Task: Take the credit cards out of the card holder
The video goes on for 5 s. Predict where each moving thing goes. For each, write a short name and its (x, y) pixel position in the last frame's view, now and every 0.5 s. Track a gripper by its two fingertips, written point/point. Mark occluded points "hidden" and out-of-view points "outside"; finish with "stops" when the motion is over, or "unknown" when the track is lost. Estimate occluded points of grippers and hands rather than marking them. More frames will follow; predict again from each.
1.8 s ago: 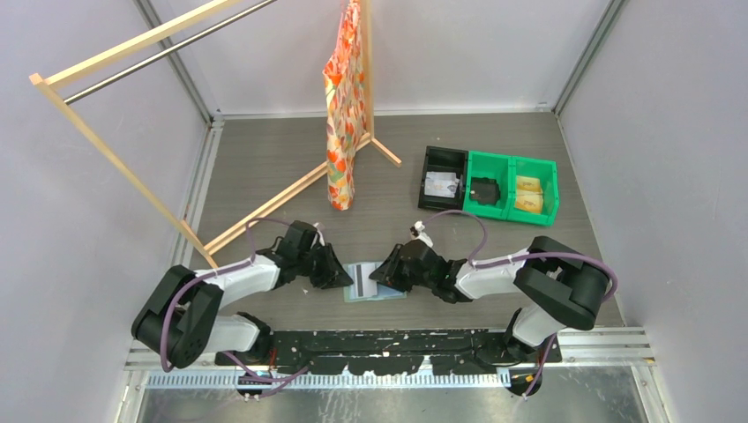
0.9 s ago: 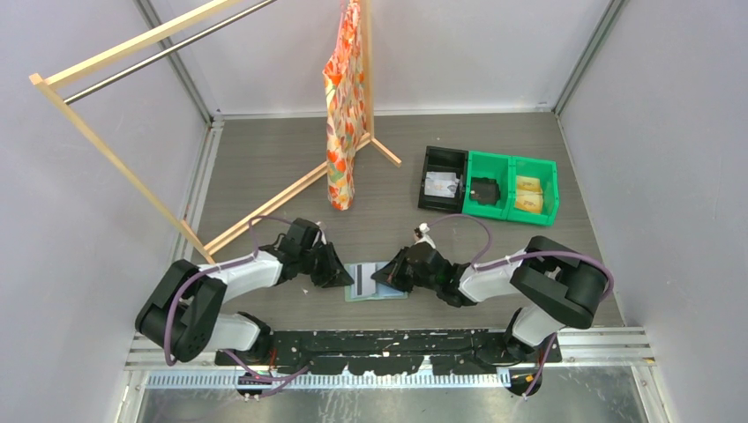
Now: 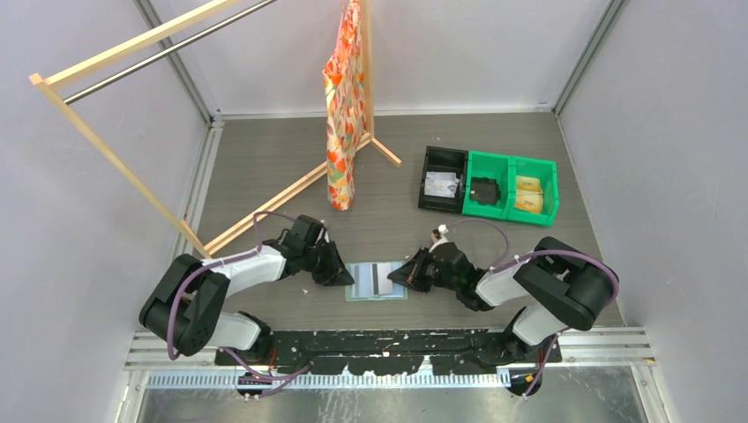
white card with black stripe: (382, 278) (389, 278) (406, 268) hidden (437, 190) stops
robot's left gripper: (350, 282)/(352, 280) (349, 281)/(352, 280) (349, 281)/(352, 280) (351, 281)/(353, 280) (351, 280)/(353, 279) (349, 280)/(351, 279) (346, 280)/(348, 279) (339, 283)/(341, 282) (335, 286)/(337, 285) (333, 285)/(335, 284) (327, 280)/(330, 279)
robot's right gripper: (390, 275)/(390, 275) (397, 275)/(397, 275) (411, 272)/(412, 273) (442, 236)/(442, 236) (449, 196)/(449, 196) (447, 176)/(447, 177) (447, 189)/(447, 190) (442, 188)/(442, 189) (441, 178)/(443, 184) (424, 146)/(430, 153) (379, 199)/(392, 200)

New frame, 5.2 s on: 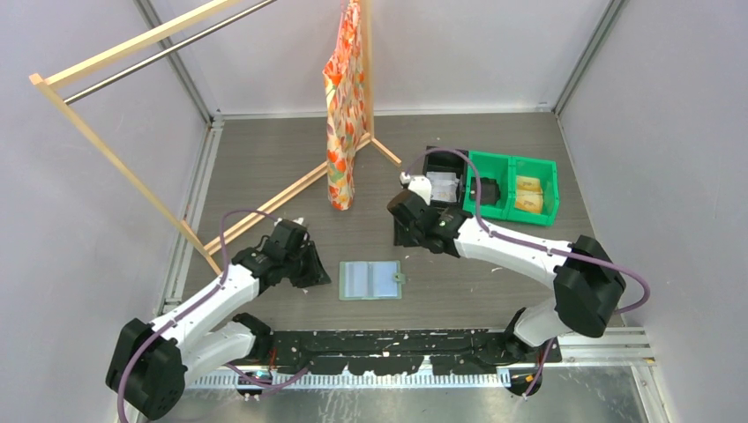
robot's left gripper: (325, 280)/(329, 279) (326, 283)/(330, 282) (332, 282)/(336, 281) (333, 282)/(340, 279) (342, 285)/(347, 282) (351, 278)/(351, 278) (351, 274)/(352, 274) stops
robot's right gripper: (397, 235)/(410, 234) (390, 251)/(402, 251) (355, 274)/(365, 272) (363, 275)/(374, 273) (362, 275)/(371, 275) (359, 273)/(368, 273) (373, 274)/(383, 274) (372, 272)/(382, 272) (356, 276)/(366, 275) (363, 278)/(373, 278) (369, 276)/(379, 276)

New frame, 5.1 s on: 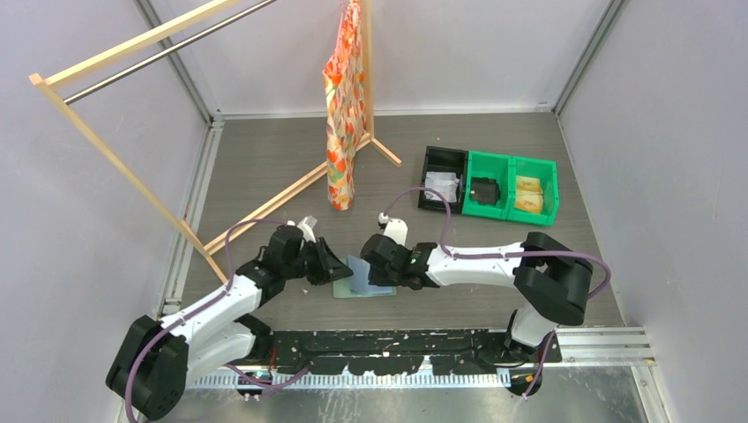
robot's left gripper: (349, 273)/(352, 272) (357, 271)/(358, 269) (361, 273)/(363, 272) (359, 273)/(362, 272) (358, 275)/(362, 274) (359, 276)/(363, 275) (357, 276)/(360, 275) (347, 277)/(350, 275) (345, 283)/(348, 281) (343, 287)/(346, 286) (336, 286)/(339, 284)
robot's right gripper: (370, 277)/(380, 277) (380, 267)/(389, 269) (376, 263)/(384, 265) (368, 264)/(378, 267) (364, 259)/(375, 262) (365, 261)/(377, 264) (375, 265)/(386, 268) (364, 271)/(375, 274) (369, 279)/(380, 283) (365, 278)/(375, 282) (357, 274)/(367, 278)

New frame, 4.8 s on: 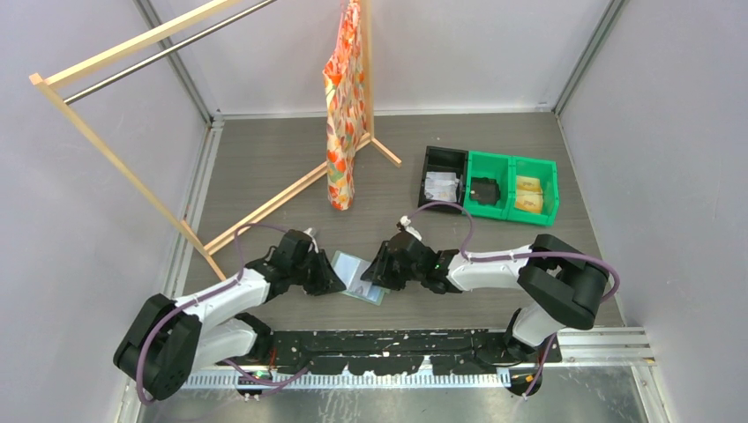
white card with black stripe: (363, 280) (354, 277) (346, 275) (345, 273) (347, 274) (348, 276) (348, 276) (351, 276) stops
robot's left gripper: (341, 288)/(344, 286) (326, 280)/(330, 279) (318, 284)/(322, 282) (318, 276)/(334, 269) (329, 274)/(340, 269) (326, 282)/(336, 276) (333, 275)/(341, 271) (338, 273)/(344, 269) stops
robot's right gripper: (362, 277)/(372, 281) (342, 268)/(351, 271) (340, 269)/(350, 272) (349, 275)/(359, 278) (355, 271)/(363, 277) (362, 268)/(371, 273) (363, 270)/(373, 274) (360, 268)/(369, 273) (357, 272)/(362, 275) stops

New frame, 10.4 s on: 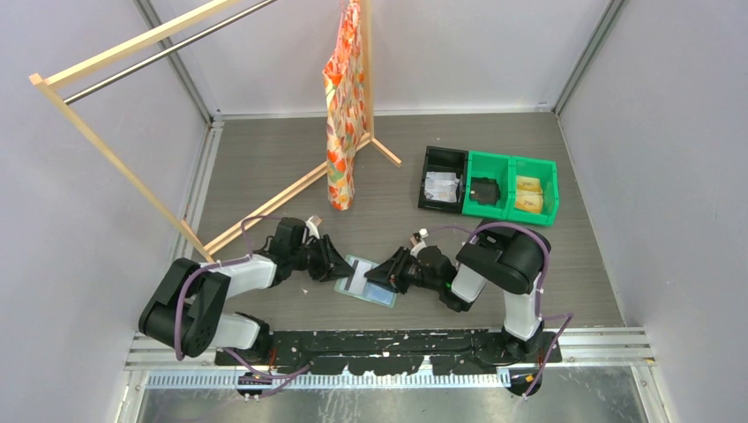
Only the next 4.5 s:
white card with black stripe: (358, 277) (359, 277) (362, 278) (365, 280) (365, 280) (366, 280) (367, 280) (370, 283) (380, 286) (406, 251)
robot's right gripper: (365, 274)/(367, 278) (364, 277)/(364, 277) (368, 279)/(368, 279) (372, 281)/(372, 281) (372, 281)/(372, 282) (373, 281)/(373, 282) (374, 281)/(374, 281) (377, 283)/(377, 283) (387, 287)/(387, 287) (413, 254)/(413, 254)

